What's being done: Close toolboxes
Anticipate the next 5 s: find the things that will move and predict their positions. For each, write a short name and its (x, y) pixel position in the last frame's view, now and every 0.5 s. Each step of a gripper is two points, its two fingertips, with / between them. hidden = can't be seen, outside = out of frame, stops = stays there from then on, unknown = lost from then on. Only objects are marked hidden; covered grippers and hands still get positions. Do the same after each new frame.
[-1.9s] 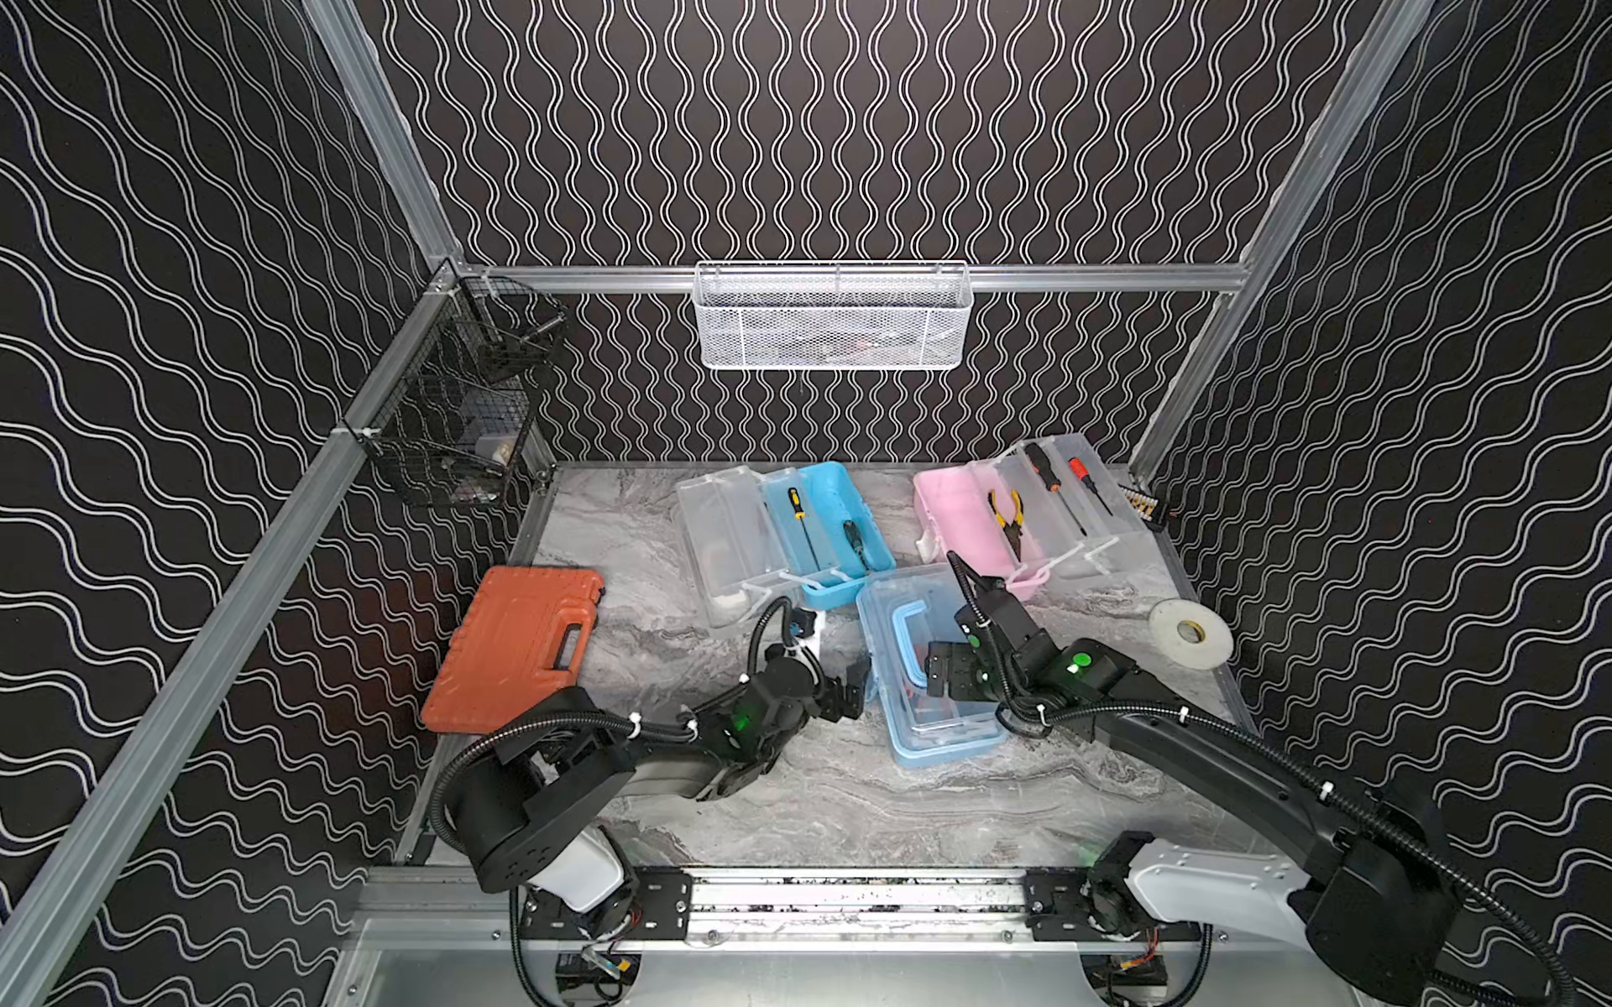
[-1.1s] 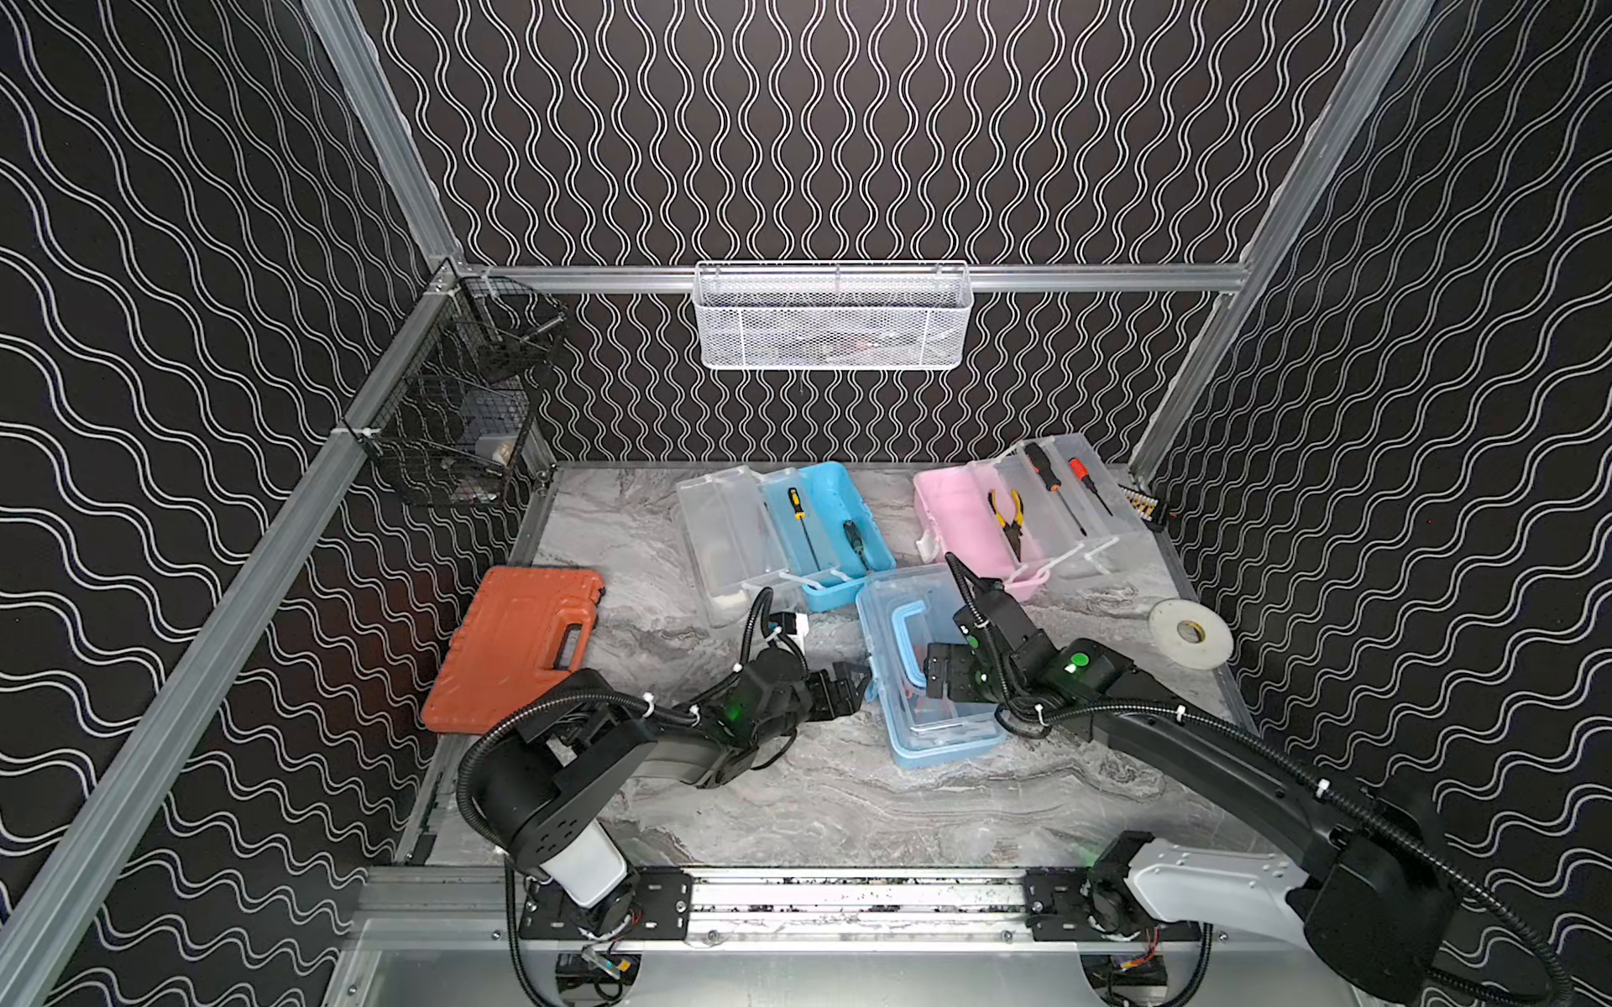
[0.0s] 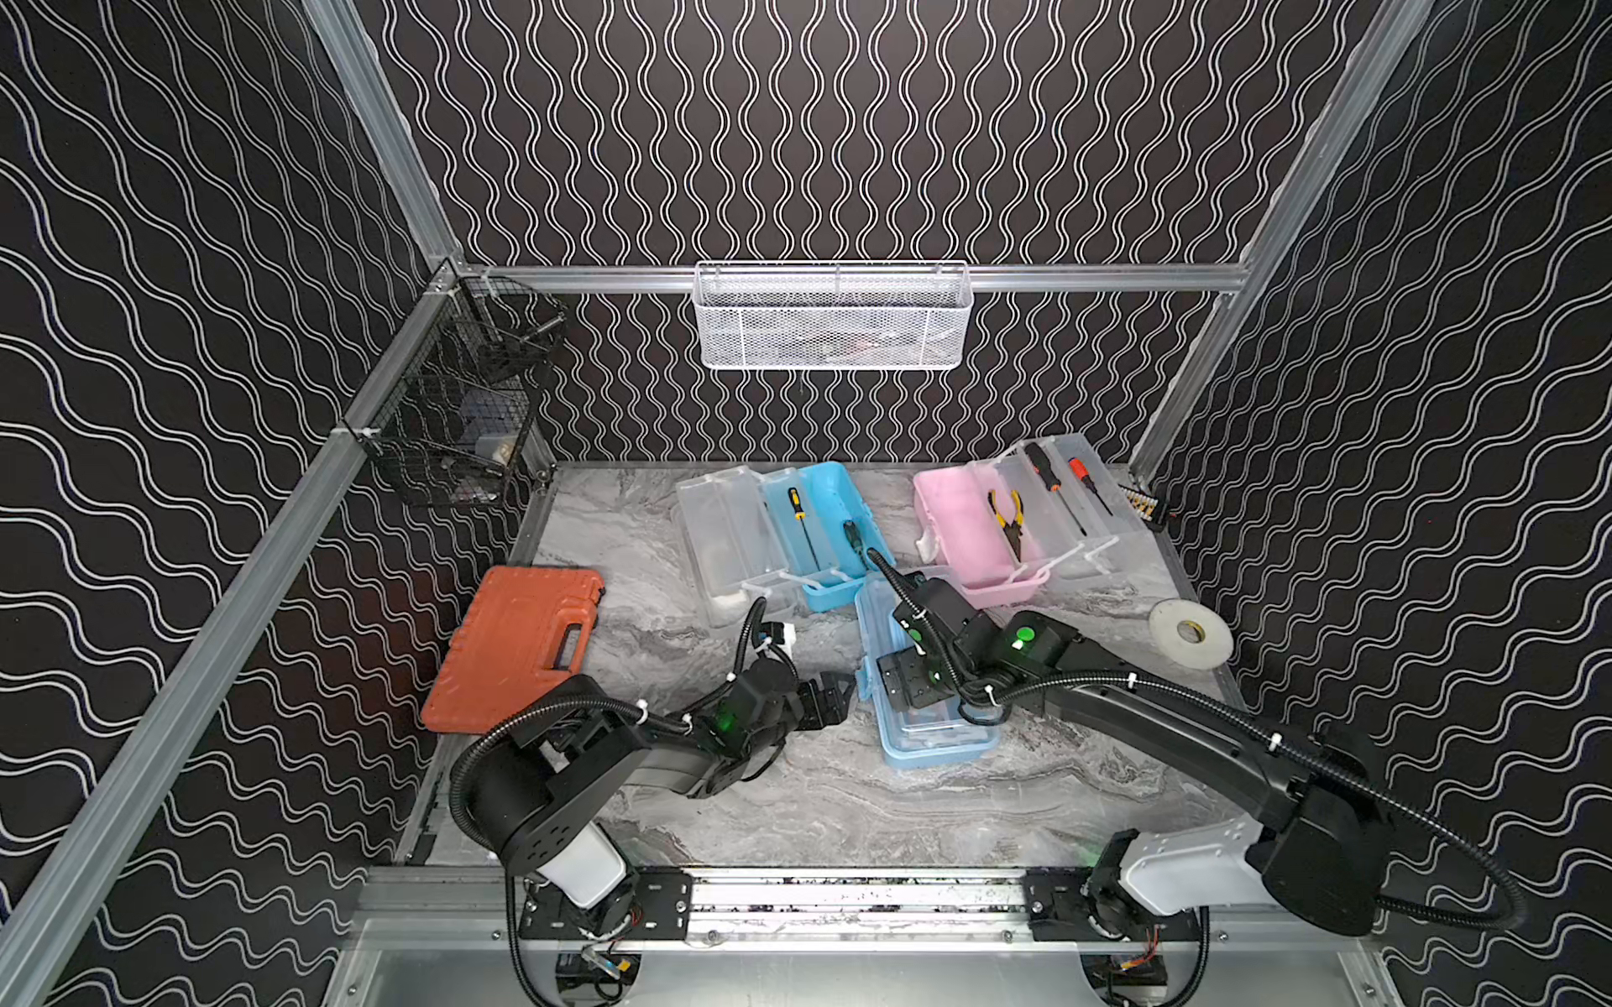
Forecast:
robot's left gripper: (808, 685)/(853, 680) (806, 685)/(851, 679) (804, 683)/(849, 677) (804, 680)/(850, 675) (810, 671)/(858, 671) (835, 676)/(884, 701) (846, 676)/(895, 707) (835, 676)/(886, 705) (819, 662)/(875, 687) (830, 656)/(889, 683) (835, 670)/(893, 697)
robot's right gripper: (885, 678)/(945, 656) (878, 676)/(941, 653) (866, 687)/(927, 660) (885, 678)/(918, 666) (920, 668)/(942, 661) stops

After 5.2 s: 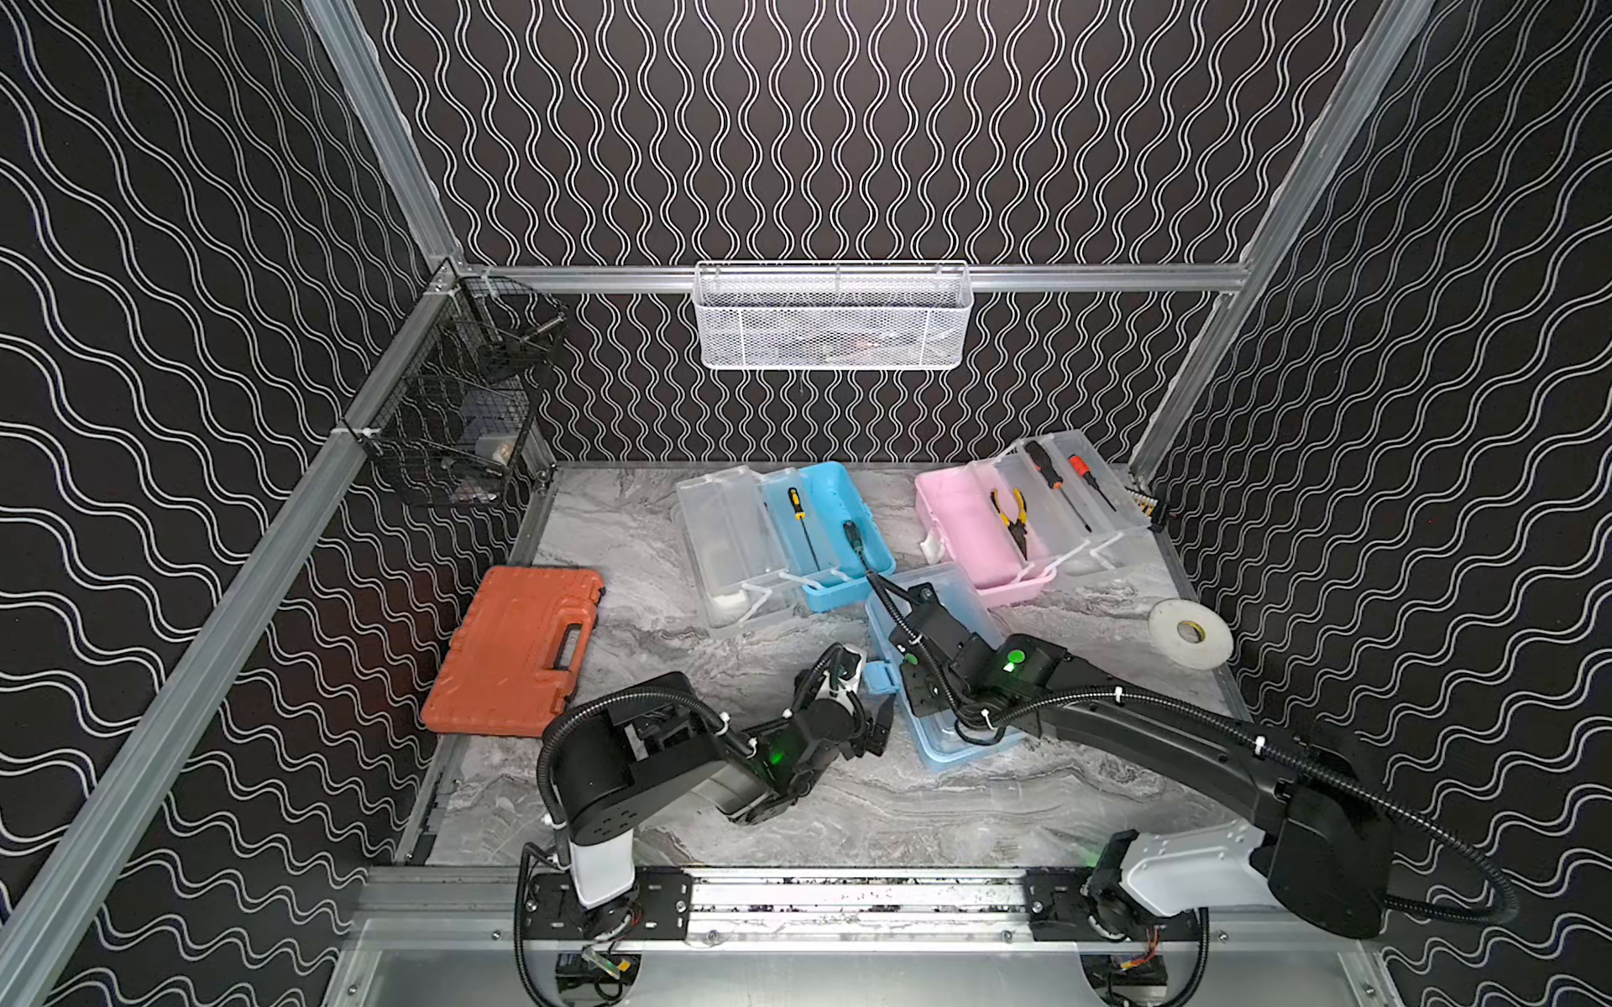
robot's right gripper: (911, 676)/(937, 669) (902, 678)/(939, 668) (898, 675)/(939, 664) (893, 653)/(940, 642) (898, 654)/(952, 639) (908, 655)/(961, 639) (913, 660)/(966, 644) (911, 660)/(963, 643) (894, 675)/(948, 659) (926, 644)/(988, 635) (951, 642)/(1013, 643)

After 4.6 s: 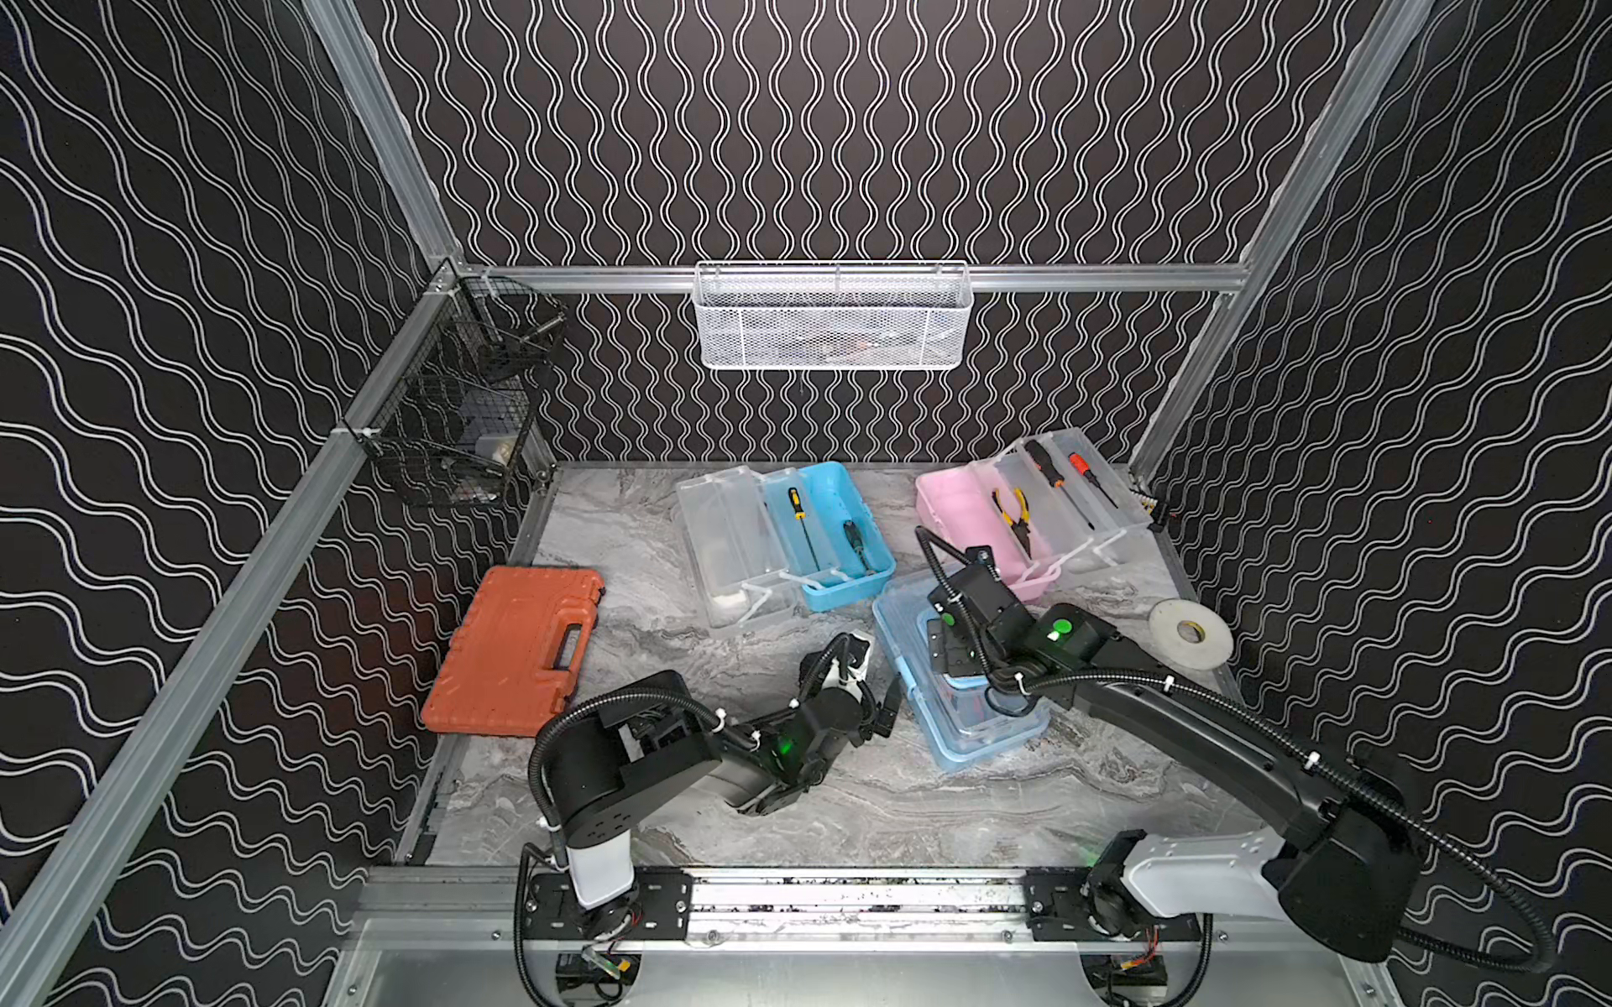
light blue toolbox with blue handle: (962, 670) (966, 670) (973, 672) (982, 675) (982, 675) (984, 676) (985, 677) (995, 688) (1016, 710) stops
robot's left gripper: (839, 650)/(898, 677) (844, 652)/(902, 679) (853, 646)/(911, 675) (865, 641)/(923, 670) (848, 651)/(907, 679) (820, 656)/(881, 682) (780, 648)/(844, 667) (717, 635)/(784, 639) (715, 634)/(781, 637) (709, 631)/(776, 632) (695, 628)/(762, 625)
robot's right gripper: (940, 637)/(1006, 632) (946, 636)/(1006, 638) (919, 617)/(973, 617) (898, 613)/(948, 613) (898, 622)/(952, 622) (913, 626)/(973, 623) (887, 587)/(947, 578) (891, 580)/(945, 563) (937, 610)/(992, 592) (933, 599)/(994, 582) (867, 579)/(927, 565)

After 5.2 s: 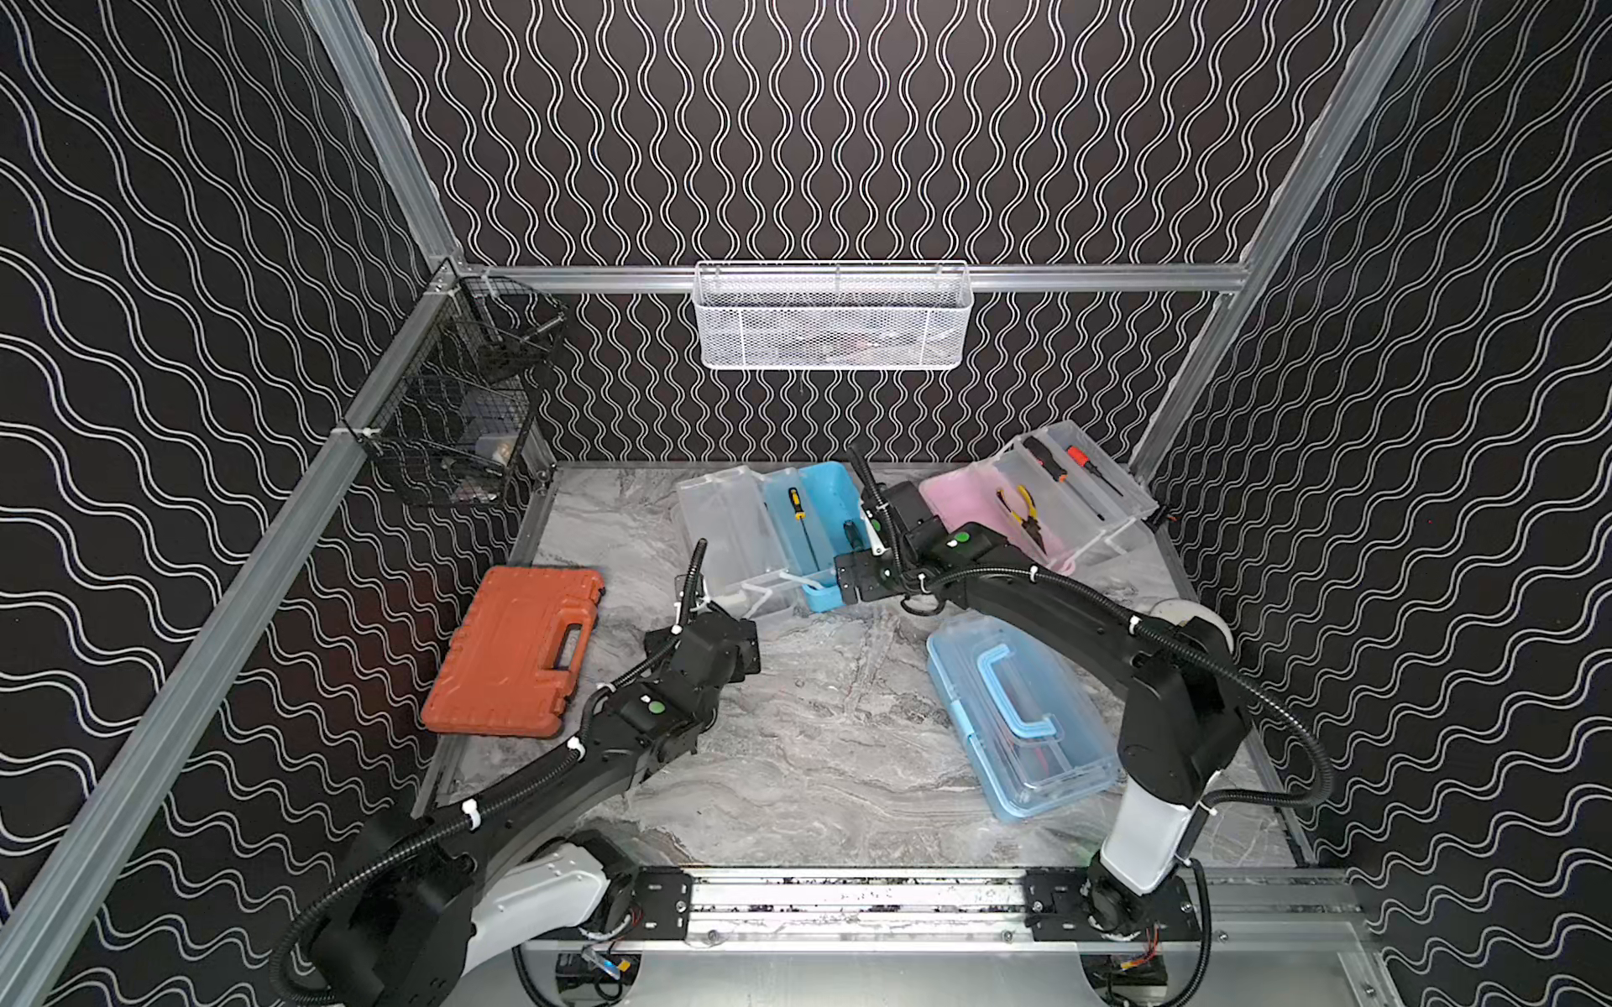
robot's left gripper: (676, 630)/(742, 623) (632, 626)/(693, 601) (624, 624)/(682, 595) (625, 628)/(682, 598) (641, 632)/(693, 602) (661, 610)/(700, 583) (679, 609)/(707, 589) (693, 596)/(703, 589) (692, 591)/(696, 589) (685, 578)/(689, 576) (717, 555)/(722, 554)
robot's right gripper: (840, 578)/(897, 566) (844, 543)/(889, 540) (869, 540)/(909, 540) (880, 556)/(898, 556) (892, 566)/(902, 566) (895, 567)/(905, 566) (895, 567)/(906, 566) (895, 570)/(906, 569) (892, 575)/(903, 574) (881, 589)/(892, 587) (879, 596)/(890, 594)

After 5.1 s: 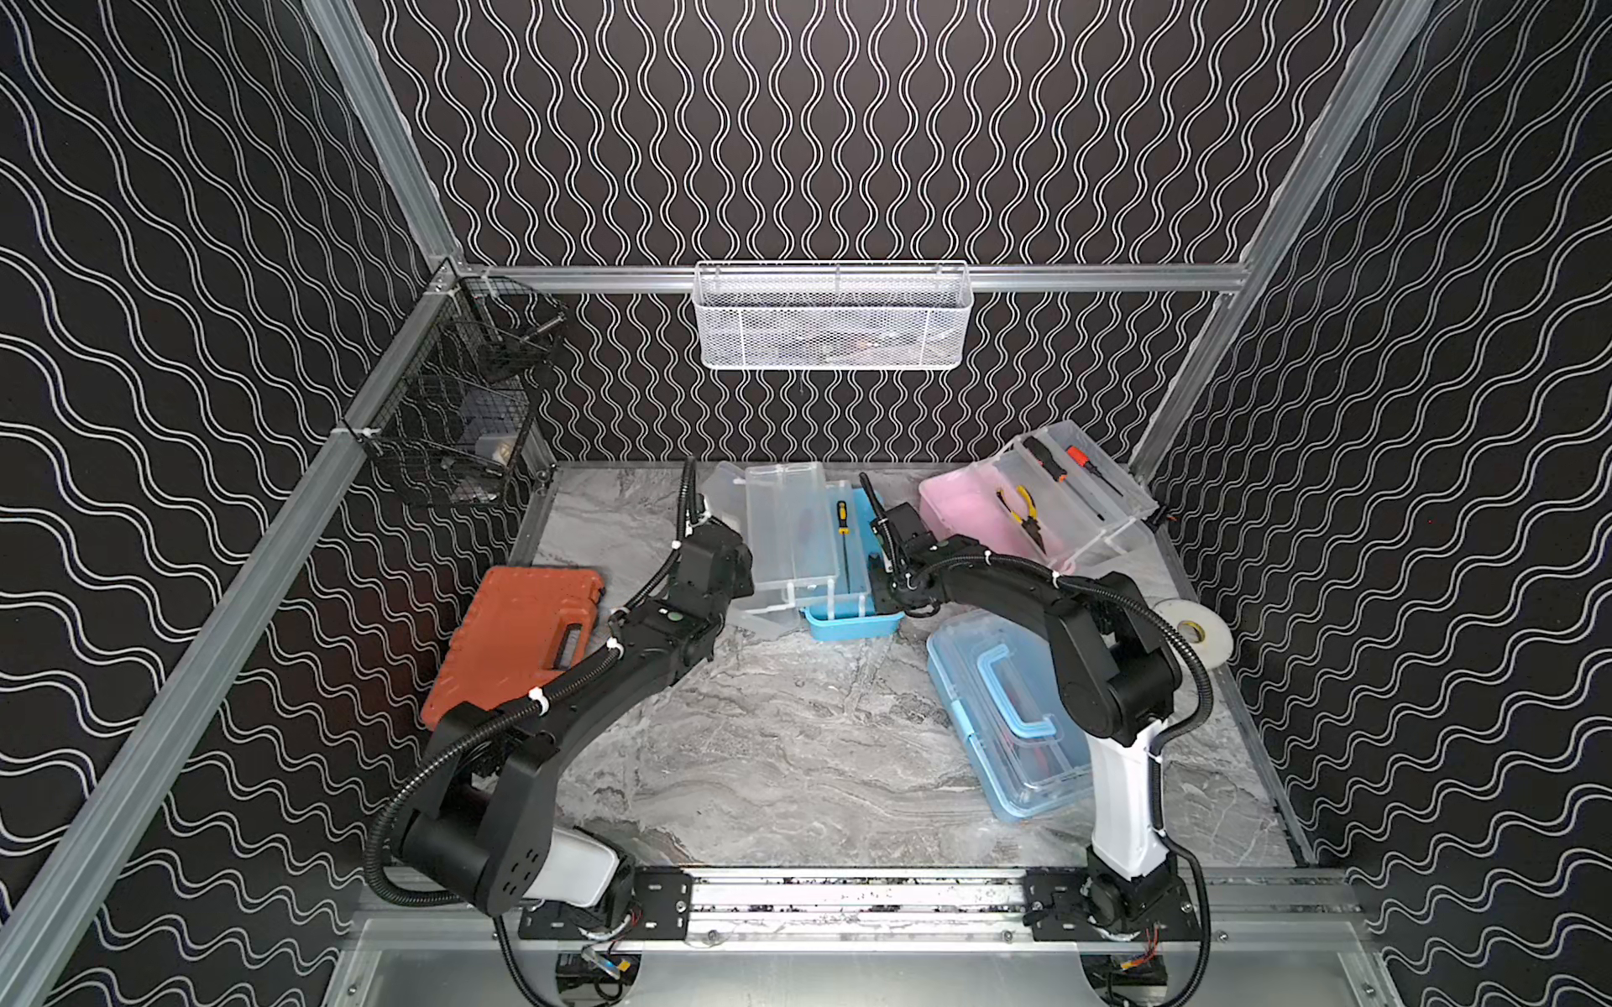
blue toolbox with white handle: (803, 551) (806, 559) (805, 570) (803, 579) (801, 590) (808, 597) (829, 609) (849, 617) (865, 623) (869, 621) (855, 619)
robot's left gripper: (722, 553)/(727, 552) (720, 554)/(725, 553) (726, 566)/(732, 566) (727, 555)/(732, 555) (720, 558)/(726, 558) (717, 561)/(723, 561) (740, 563)/(746, 564) (779, 569)/(787, 571) (822, 578)/(830, 582) (863, 619)/(875, 628) (868, 641)/(887, 658)
robot's right gripper: (880, 596)/(892, 594) (866, 607)/(906, 602) (860, 592)/(913, 586) (858, 604)/(908, 600) (857, 607)/(912, 604) (868, 590)/(924, 591) (873, 573)/(919, 578) (880, 573)/(920, 580) (922, 553)/(966, 561) (936, 558)/(981, 568) (931, 561)/(975, 571)

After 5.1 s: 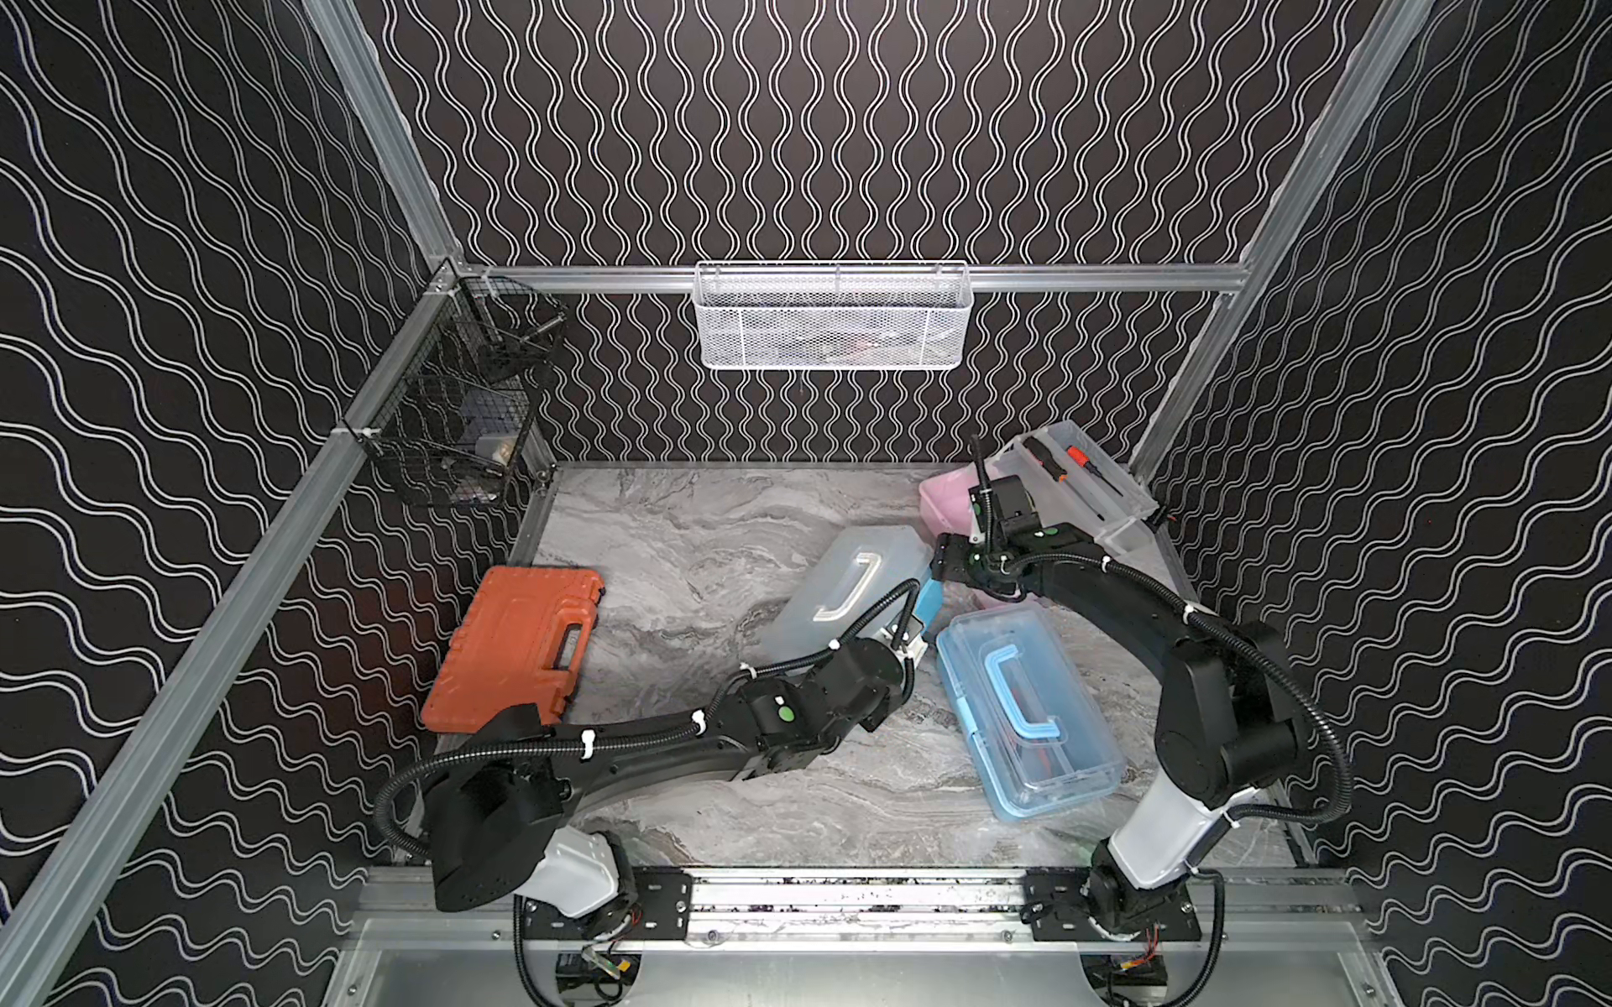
blue toolbox with white handle: (851, 619) (854, 629) (859, 629) (832, 641) (814, 650) stops
robot's left gripper: (872, 646)/(891, 663) (868, 658)/(890, 679) (828, 640)/(877, 673) (770, 645)/(822, 662) (722, 633)/(776, 639) (744, 613)/(795, 622) stops
robot's right gripper: (932, 562)/(976, 571) (948, 543)/(1000, 553) (913, 559)/(959, 565) (855, 587)/(899, 584) (823, 592)/(874, 585) (853, 658)/(905, 640) (832, 719)/(879, 692) (822, 707)/(872, 683) (836, 694)/(889, 675) (846, 674)/(902, 656) (830, 696)/(886, 671)

